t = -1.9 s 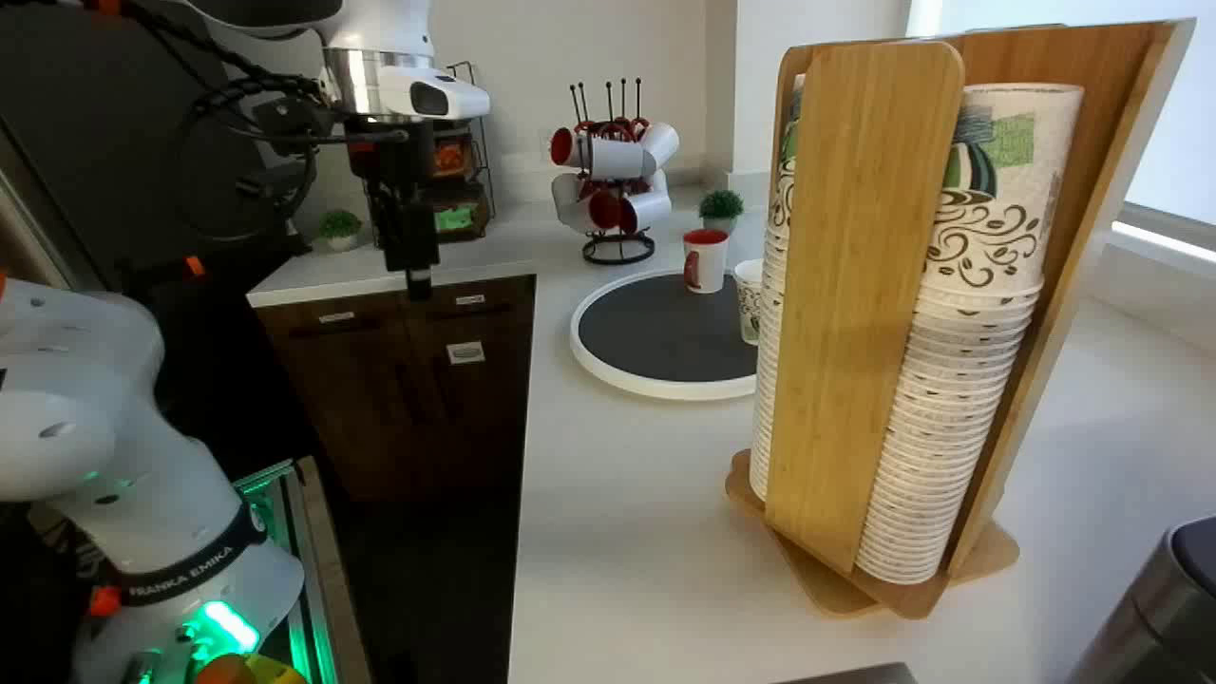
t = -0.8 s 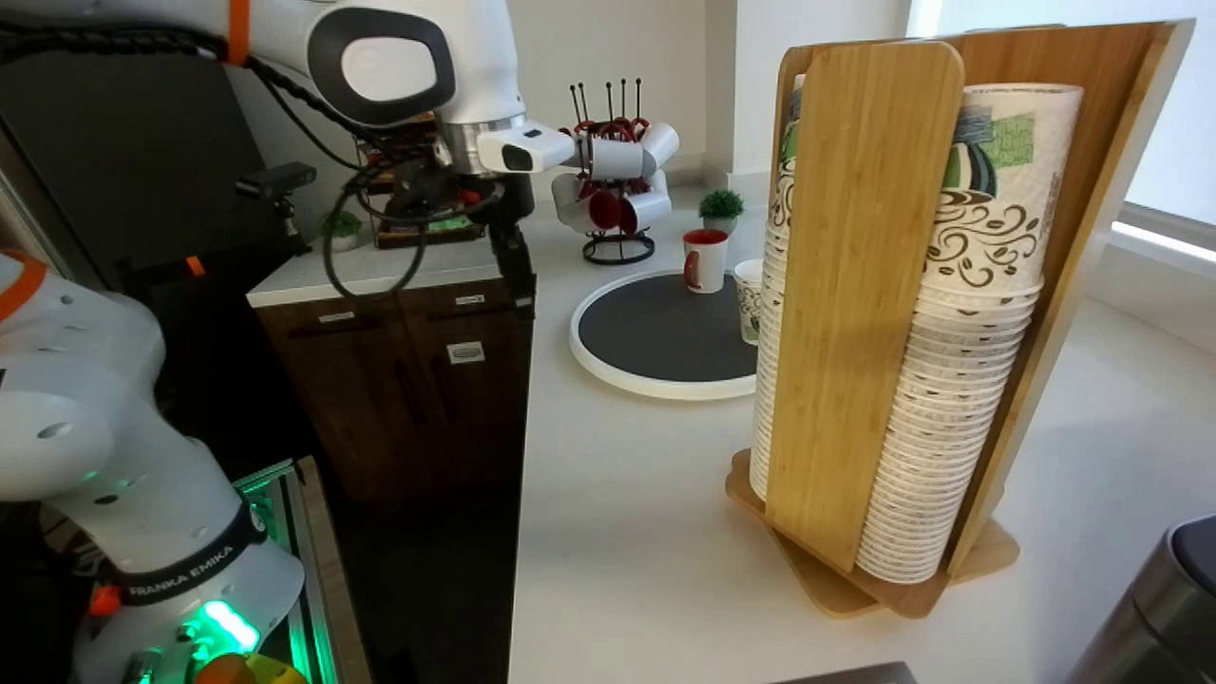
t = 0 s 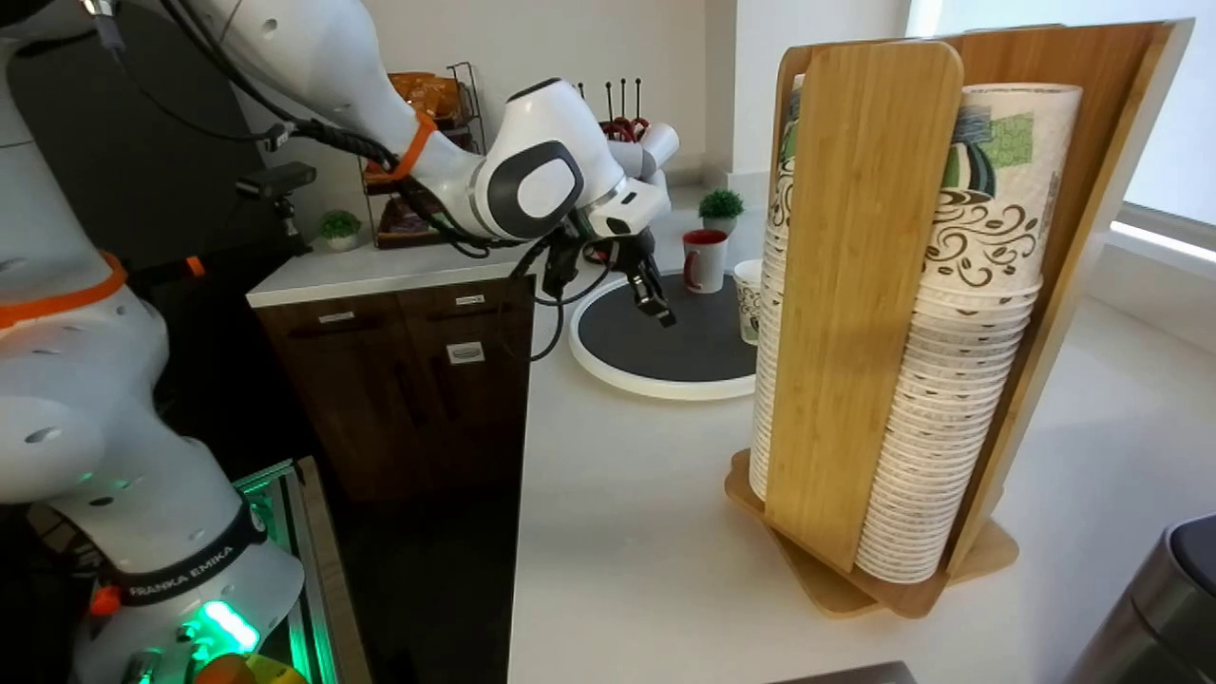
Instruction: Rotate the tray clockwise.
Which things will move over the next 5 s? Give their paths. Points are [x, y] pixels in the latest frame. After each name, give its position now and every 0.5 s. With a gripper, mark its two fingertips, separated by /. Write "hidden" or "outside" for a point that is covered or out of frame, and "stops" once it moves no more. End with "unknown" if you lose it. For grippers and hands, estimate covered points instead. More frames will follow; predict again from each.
white and red mug: [705, 260] [705, 260] [705, 260] [705, 260] [705, 260] [721, 263] [733, 265] [735, 266] stops
patterned paper cup: [758, 302] [758, 302] [758, 302] [758, 302] [758, 302] [747, 309] [736, 313] [733, 313] [733, 313] [733, 315] [719, 318]
gripper: [671, 323]/[671, 322] [671, 323]/[671, 323] [689, 341]/[689, 340] [706, 358]/[706, 358] [706, 363]/[706, 363] [684, 364]/[684, 363] [636, 335]/[636, 334] [642, 325]/[642, 325] [683, 351]/[683, 351] [701, 371]/[701, 371] [678, 370]/[678, 370]

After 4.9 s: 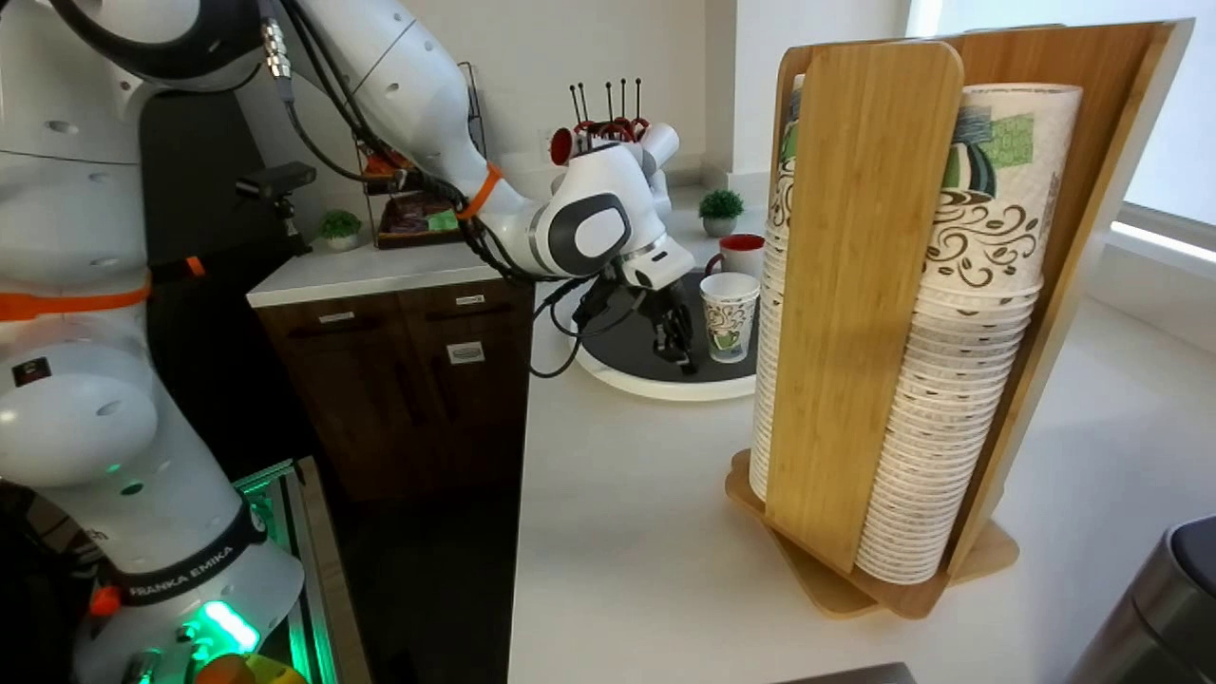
patterned paper cup: [728, 317] [696, 321] stops
gripper: [690, 371]/[690, 371] [639, 360]/[639, 360] [609, 320]/[609, 320] [634, 342]/[634, 342] [653, 350]/[653, 350] [682, 364]/[682, 363] [698, 358]/[698, 358] [727, 352]/[726, 352] [734, 360]/[734, 360] [745, 369]/[745, 369] [742, 378]/[742, 378]

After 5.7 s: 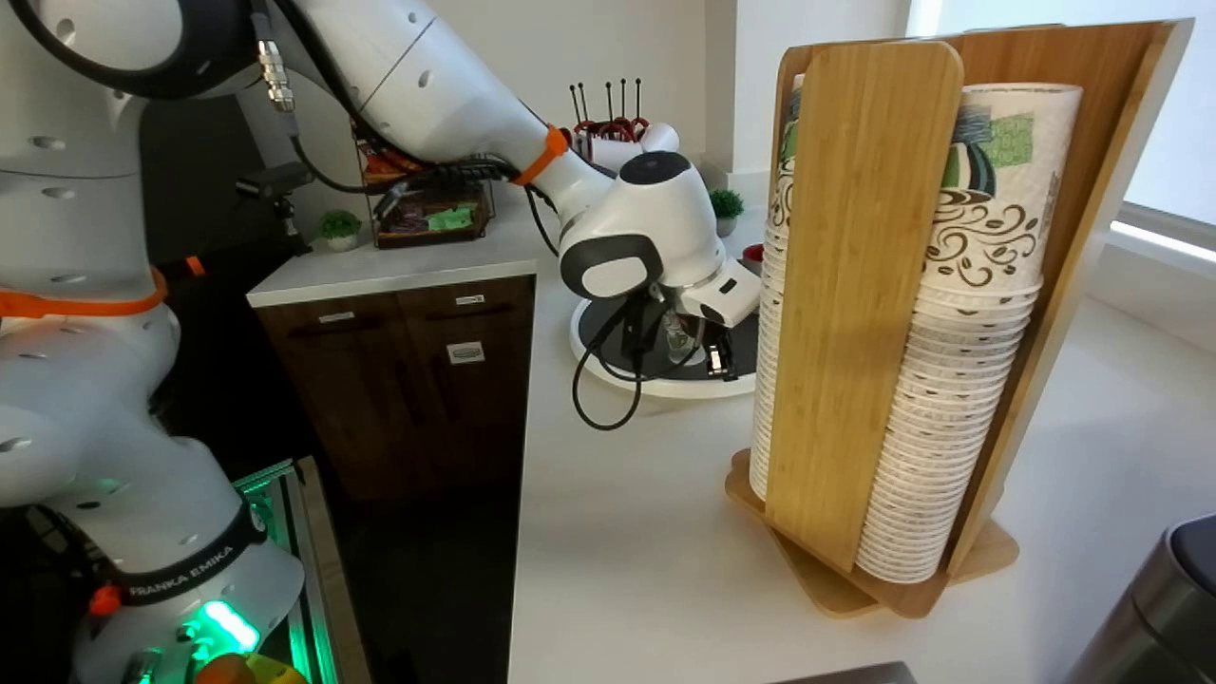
white and red mug: [760, 279] [764, 288] [766, 293] [766, 293] [766, 293] [766, 293] [766, 293] [765, 295] [761, 305] [753, 312] [746, 315]
patterned paper cup: [686, 321] [662, 317] [650, 313] [650, 313] [650, 313] [650, 313] [650, 313] [645, 312] [629, 303] [619, 296] [618, 292]
gripper: [731, 379]/[731, 378] [689, 374]/[689, 374] [648, 354]/[648, 353] [669, 369]/[669, 369] [699, 354]/[699, 354] [727, 351]/[727, 350] [740, 369]/[740, 369] [729, 369]/[729, 369] [689, 369]/[689, 368] [654, 364]/[654, 363] [635, 354]/[634, 354]

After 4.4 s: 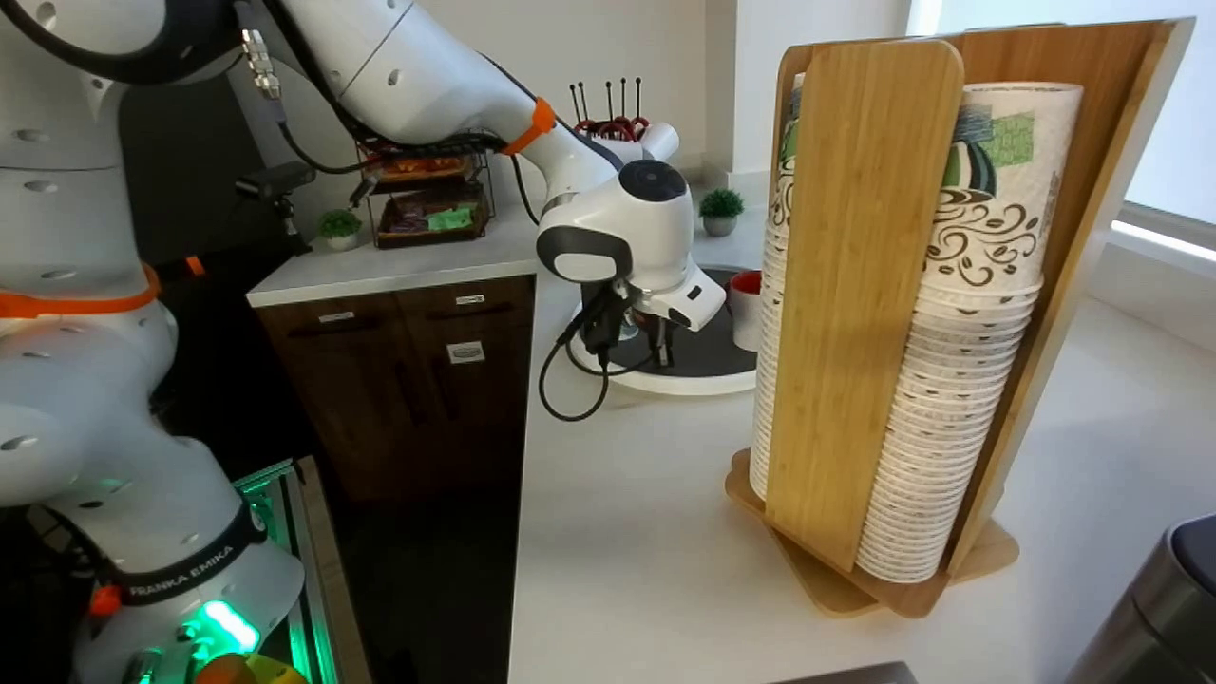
white and red mug: [754, 312] [748, 315] [741, 318] [737, 319] [732, 320] [714, 323] [695, 326] [689, 327] [688, 327] stops
patterned paper cup: [619, 296] [618, 293] [616, 289] [616, 287] [616, 285] [618, 279] [622, 271] stops
gripper: [660, 365]/[660, 365] [638, 356]/[638, 355] [630, 350]/[630, 349] [631, 350]/[631, 349] [630, 353]/[630, 352] [612, 342]/[612, 341] [603, 330]/[603, 330] [608, 318]/[608, 317] stops

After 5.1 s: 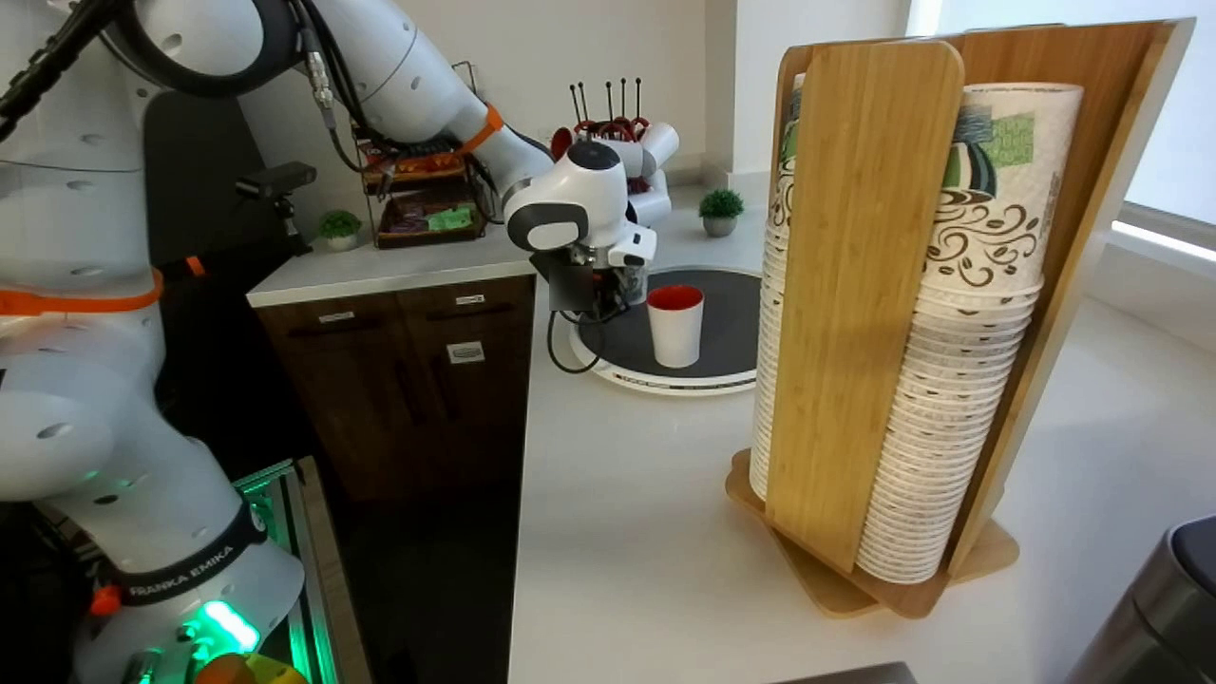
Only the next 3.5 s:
white and red mug: [676, 327] [667, 325] stops
gripper: [606, 321]/[606, 320] [607, 316]/[606, 316] [609, 310]/[609, 310] [615, 306]/[615, 305] [637, 307]/[637, 306] [631, 282]/[628, 276] [635, 270]/[616, 248] [631, 257]/[596, 237]

